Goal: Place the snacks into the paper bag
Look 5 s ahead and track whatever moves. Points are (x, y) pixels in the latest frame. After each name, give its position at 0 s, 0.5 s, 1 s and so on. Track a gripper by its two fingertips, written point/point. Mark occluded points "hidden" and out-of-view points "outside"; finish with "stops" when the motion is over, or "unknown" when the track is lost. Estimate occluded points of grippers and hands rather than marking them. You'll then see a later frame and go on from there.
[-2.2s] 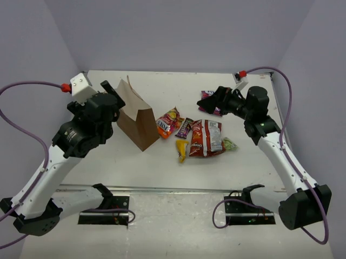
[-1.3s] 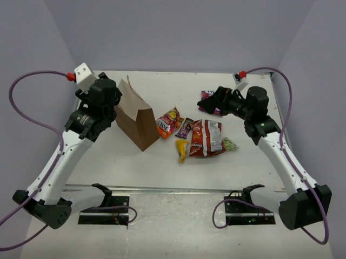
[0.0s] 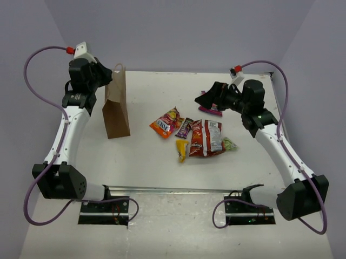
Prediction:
brown paper bag: (116, 106) (123, 101) (127, 99) (132, 102) (146, 110) (163, 121) (162, 124) stops
orange Fox's candy bag: (167, 123) (167, 123) (167, 123) (173, 124) (186, 114) (196, 89) (190, 81) (172, 85) (164, 90) (156, 103) (149, 109)
brown and purple M&M's packet: (184, 128) (184, 128) (184, 128) (187, 130) (191, 131) stops
robot's left gripper: (110, 71)/(110, 71) (111, 61)/(111, 61) (114, 65)/(115, 65) (115, 64)/(115, 64) (138, 76)/(138, 76) (152, 84)/(152, 84) (153, 89)/(153, 89) (137, 93)/(153, 85) (128, 89)/(147, 81) (133, 87)/(145, 83) (138, 86)/(144, 84)
robot's right gripper: (196, 100)/(208, 99) (184, 103)/(199, 103) (174, 110)/(189, 111) (170, 126)/(174, 126) (190, 112)/(191, 112) (203, 88)/(204, 88) (196, 74)/(197, 74) (176, 82)/(176, 82) (168, 85)/(168, 85) (162, 100)/(162, 99) (152, 104)/(152, 103)

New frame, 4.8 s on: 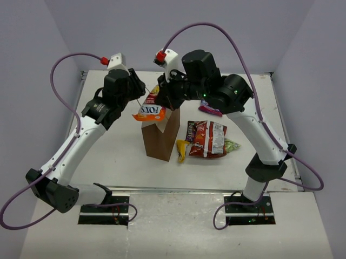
orange Fox's candy bag: (151, 106) (146, 113) (155, 114) (163, 121) (161, 127) stops
red Doritos bag: (208, 140) (208, 140) (208, 140) (208, 140) (208, 140) (208, 140) (208, 140) (208, 139) (213, 133) (198, 122) (182, 109)
robot's left gripper: (137, 86)/(144, 84) (139, 86)/(143, 85) (141, 85)/(142, 85) (142, 85)/(142, 85) (133, 88)/(150, 83) (119, 73)/(141, 69) (109, 105)/(129, 103) (102, 117)/(121, 114) (104, 116)/(124, 113) stops
robot's right gripper: (156, 101)/(156, 101) (145, 105)/(145, 105) (161, 111)/(161, 110) (159, 113)/(173, 102) (178, 114)/(194, 102) (208, 144)/(227, 146) (214, 144)/(228, 155) (218, 149)/(218, 149) (223, 129)/(223, 130) (211, 102)/(211, 101) (193, 87)/(193, 86)

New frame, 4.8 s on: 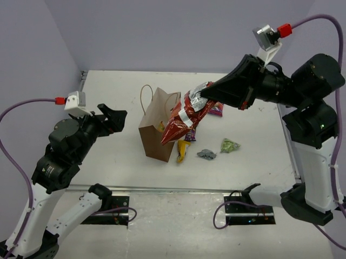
red Doritos bag: (188, 113) (169, 101) (158, 100) (161, 112) (166, 115) stops
purple Fox's candy bag: (212, 103) (212, 103) (212, 103) (212, 103) (212, 103) (212, 103) (212, 103) (211, 102) (204, 102) (200, 104) (200, 104)
robot's right gripper: (201, 90)/(201, 89) (169, 71)/(169, 71) (157, 79)/(156, 79) (161, 88)/(161, 91) (195, 62)/(202, 64) (209, 97)/(221, 107) (220, 81)/(231, 91) (217, 89)/(228, 99) (212, 95)/(212, 95) (209, 87)/(217, 96) (207, 110)/(216, 121)

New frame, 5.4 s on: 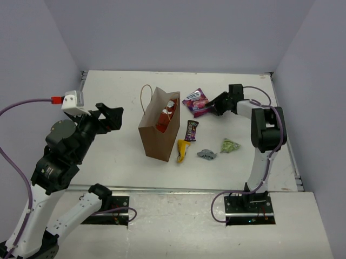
purple Fox's candy bag: (197, 103) (205, 104) (202, 99) (188, 95) (165, 104) (159, 107) (162, 105) (163, 104) (152, 118) stops
robot's right gripper: (206, 105)/(209, 111) (210, 108)/(210, 108) (211, 84)/(211, 84) (192, 89)/(192, 89) (157, 100)/(157, 100) (158, 113)/(158, 113) (161, 98)/(161, 98) (163, 91)/(163, 91) (149, 90)/(166, 88) (192, 128)/(207, 127) (196, 160)/(214, 163)

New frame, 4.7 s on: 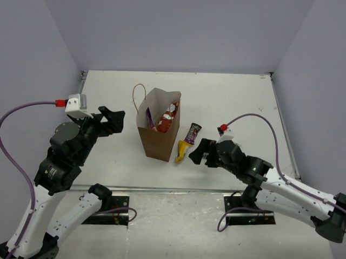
small gray snack packet: (207, 154) (207, 154) (207, 154) (207, 154) (210, 152) (211, 151) (211, 151) (203, 148) (182, 137) (171, 128) (159, 119)
robot's right gripper: (190, 154)/(206, 156) (202, 156)/(220, 161) (205, 148)/(220, 156) (203, 153)/(209, 160) (205, 149)/(205, 149) (205, 135)/(219, 144) (207, 144)/(216, 159) (203, 147)/(203, 148) (180, 131)/(181, 131) (165, 101)/(166, 101) (164, 96)/(182, 94)

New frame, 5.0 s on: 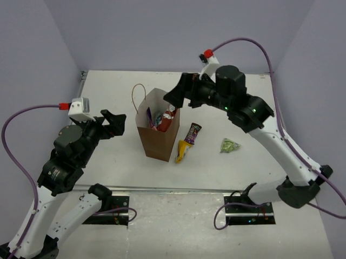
small green snack packet: (230, 146) (230, 146) (229, 145) (225, 144) (198, 118) (168, 89) (165, 112) (159, 112) stops
yellow candy packet: (183, 151) (183, 151) (183, 151) (183, 151) (183, 151) (183, 151) (183, 151) (183, 151) (183, 151) (187, 152) (180, 112)
robot's left gripper: (104, 117)/(124, 115) (105, 117)/(125, 115) (105, 118)/(125, 116) (105, 118)/(125, 116) (105, 117)/(126, 116) (100, 123)/(122, 121) (98, 129)/(119, 127) stops
robot's right gripper: (165, 96)/(182, 94) (219, 131)/(234, 140) (229, 137)/(237, 153) (233, 139)/(233, 140) (204, 114)/(204, 114) (170, 78)/(170, 78) (152, 79)/(167, 76) (192, 127)/(206, 124) (186, 153)/(199, 160) (180, 155)/(180, 155) (180, 126)/(180, 125)

